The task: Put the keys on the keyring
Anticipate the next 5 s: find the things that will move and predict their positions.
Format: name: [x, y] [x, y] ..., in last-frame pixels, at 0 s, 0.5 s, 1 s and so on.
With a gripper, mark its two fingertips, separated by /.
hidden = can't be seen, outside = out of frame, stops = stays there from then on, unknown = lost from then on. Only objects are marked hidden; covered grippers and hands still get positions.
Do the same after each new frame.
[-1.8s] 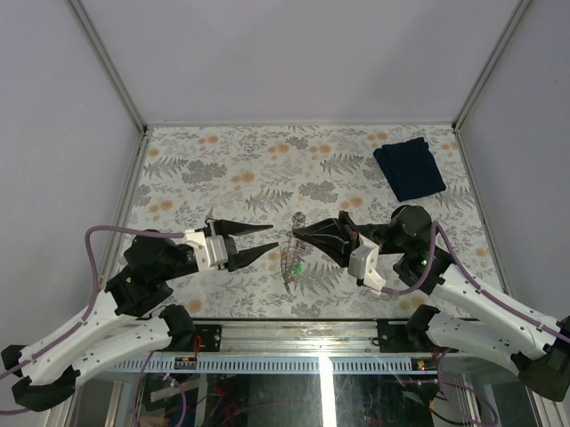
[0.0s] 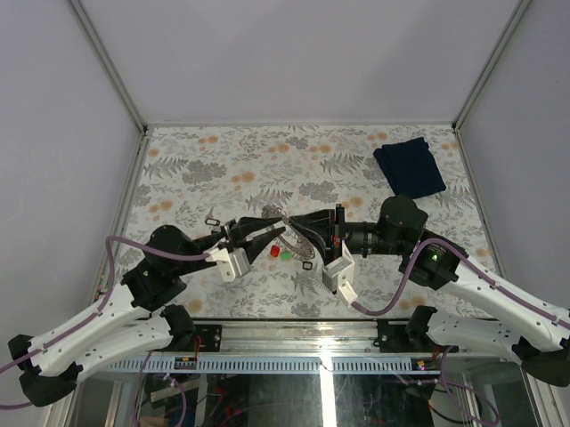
large metal keyring with tags: [289, 235] [289, 237] [303, 249] [301, 254] [304, 263] [310, 265] [306, 268] stops
key with black tag: [216, 232] hidden hidden [216, 232] [216, 232] [216, 232] [216, 232] [216, 232] [221, 230] [228, 227] [248, 237]
robot's left gripper: [285, 221]/[287, 228] [275, 208]/[281, 221] [263, 203]/[281, 217] [222, 214]/[244, 215] [204, 223]/[220, 223] [207, 225]/[217, 225] [206, 228]/[213, 228] [208, 225]/[211, 225] [212, 224]/[212, 224] [219, 222]/[220, 222] [238, 237]/[238, 237]
robot's right gripper: [289, 221]/[289, 221] [290, 220]/[290, 220] [302, 234]/[302, 234] [305, 241]/[305, 241] [307, 248]/[307, 248] [309, 252]/[309, 252] stops

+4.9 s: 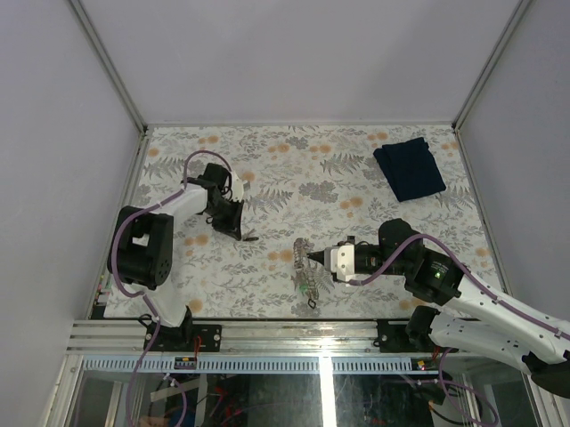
large metal keyring with tags: [305, 270] [307, 270] [305, 271] [305, 271] [309, 272] [310, 272] [304, 268] [300, 262] [305, 262] [308, 265] [306, 258]
key with black tag: [248, 237] [246, 240] [245, 240] [245, 240] [245, 240] [246, 239] [237, 224] [256, 227] [253, 225] [260, 219] [271, 210]
robot's left gripper: [239, 235]/[239, 235] [234, 236]/[238, 237] [232, 236]/[240, 237] [235, 239]/[238, 239] [236, 239]/[239, 239] [238, 238]/[238, 238] [238, 216]/[238, 216] [256, 222]/[256, 222] [252, 219]/[253, 219] [260, 212]/[260, 212] [273, 202]/[273, 202]
robot's right gripper: [308, 256]/[308, 256] [308, 256]/[308, 256] [308, 256]/[308, 256] [309, 258]/[309, 258] [311, 258]/[311, 258] [312, 258]/[312, 258] [306, 251]/[306, 251] [299, 243]/[299, 243] [308, 243]/[308, 243] stops

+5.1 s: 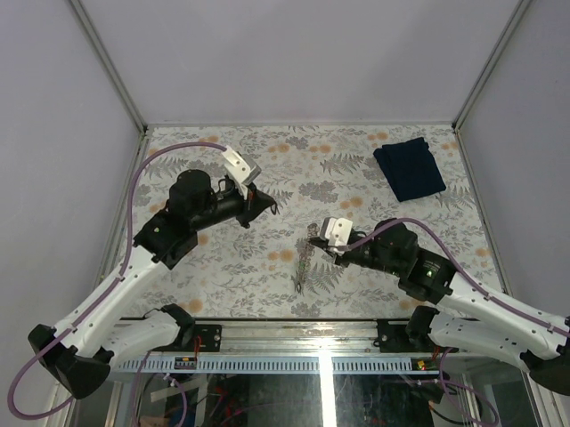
large metal keyring with tags: [305, 256] [305, 255] [305, 246] [308, 237] [306, 250] [301, 263] [300, 272] stops
key with black tag: [274, 207] [280, 209] [286, 211] [289, 211] [290, 223] [294, 240] [295, 247] [296, 251] stops
robot's left gripper: [275, 199]/[275, 199] [280, 199]/[280, 199] [287, 207]/[287, 207] [291, 209]/[291, 209] [290, 220]/[290, 220] [296, 244]/[296, 244] [295, 249]/[295, 249] [296, 254]/[296, 254] [297, 257]/[297, 257] stops
robot's right gripper: [310, 241]/[310, 241] [305, 242]/[305, 242] [304, 236]/[304, 236] [310, 224]/[310, 224] [308, 233]/[308, 233] [304, 251]/[304, 251] [301, 258]/[301, 258] stops

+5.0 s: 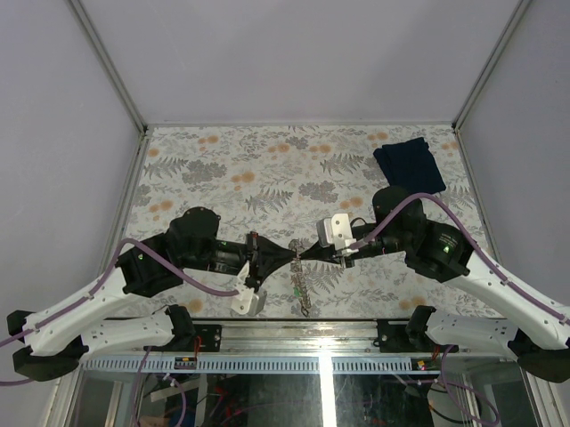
large metal keyring with tags: [299, 276] [300, 273] [303, 272] [305, 272] [308, 271] [310, 270] [311, 269] [303, 273] [301, 277] [307, 277] [303, 273]

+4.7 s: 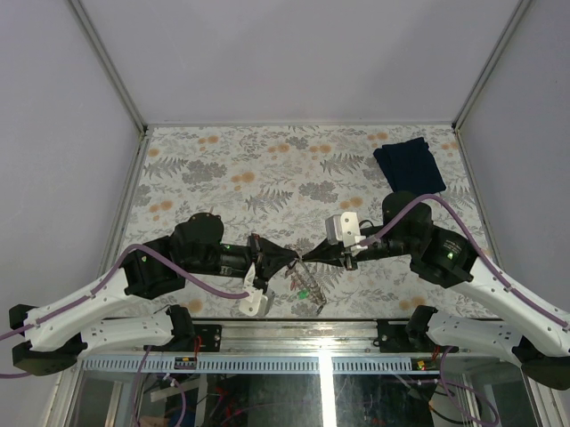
large metal keyring with tags: [305, 278] [303, 270] [301, 263] [306, 265] [301, 272] stops
key with black tag: [295, 262] [295, 260] [296, 258] [293, 257] [293, 254] [294, 254] [294, 254] [292, 250] [293, 248] [294, 250] [294, 252]
robot's right gripper: [303, 258]/[303, 258] [303, 254]/[303, 254] [303, 245]/[303, 245] [305, 246]/[305, 246] [300, 253]/[300, 253] [299, 256]/[299, 256] [299, 255]/[299, 255] [299, 254]/[299, 254] [299, 250]/[299, 250] [303, 253]/[303, 253] [302, 258]/[302, 258]

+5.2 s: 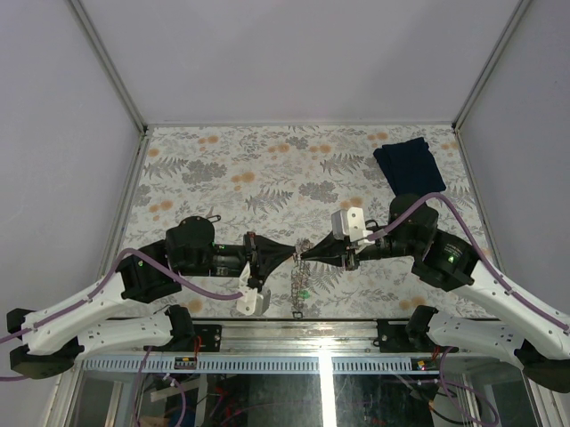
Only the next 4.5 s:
large metal keyring with tags: [300, 275] [298, 274] [303, 270] [303, 261] [303, 275] stops
robot's right gripper: [301, 256]/[301, 256] [301, 253]/[301, 253] [303, 245]/[303, 245] [304, 241]/[304, 241] [301, 255]/[301, 255] stops

